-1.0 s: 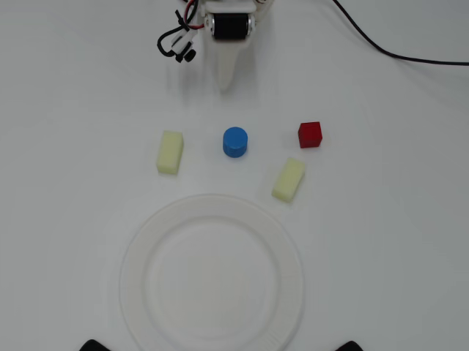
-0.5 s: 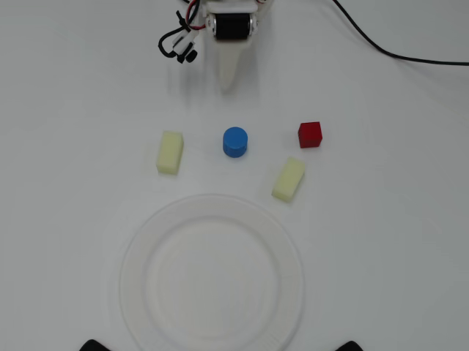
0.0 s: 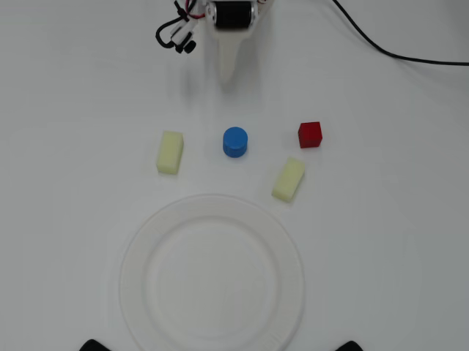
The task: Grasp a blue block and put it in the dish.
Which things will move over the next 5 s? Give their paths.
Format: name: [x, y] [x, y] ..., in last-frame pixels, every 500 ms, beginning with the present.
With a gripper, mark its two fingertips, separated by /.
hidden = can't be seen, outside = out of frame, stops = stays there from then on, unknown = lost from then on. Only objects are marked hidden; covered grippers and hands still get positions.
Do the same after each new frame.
blue cylindrical block: [235, 142] [235, 142] [235, 142] [234, 141] [231, 139] [222, 183] [212, 245] [204, 275] [202, 284] stops
white robot gripper: [225, 82]/[226, 80] [232, 117]/[231, 104] [238, 151]/[235, 127] [239, 165]/[237, 135] [234, 156]/[233, 131] [225, 198]/[225, 174] [214, 260]/[214, 235] [207, 304]/[207, 265] [211, 308]/[211, 251] [228, 233]/[226, 178] [235, 138]/[233, 99]

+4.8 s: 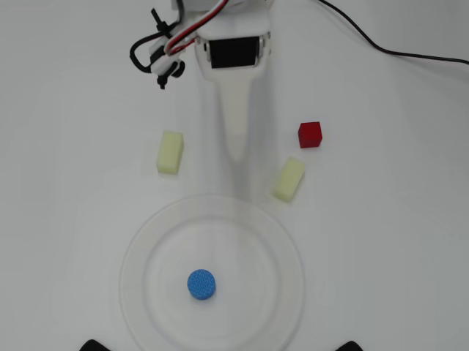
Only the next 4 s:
white robot gripper: [237, 160]/[234, 117] [232, 105]/[230, 72] [223, 107]/[223, 80] [214, 106]/[216, 87] [213, 92]/[215, 88] stops

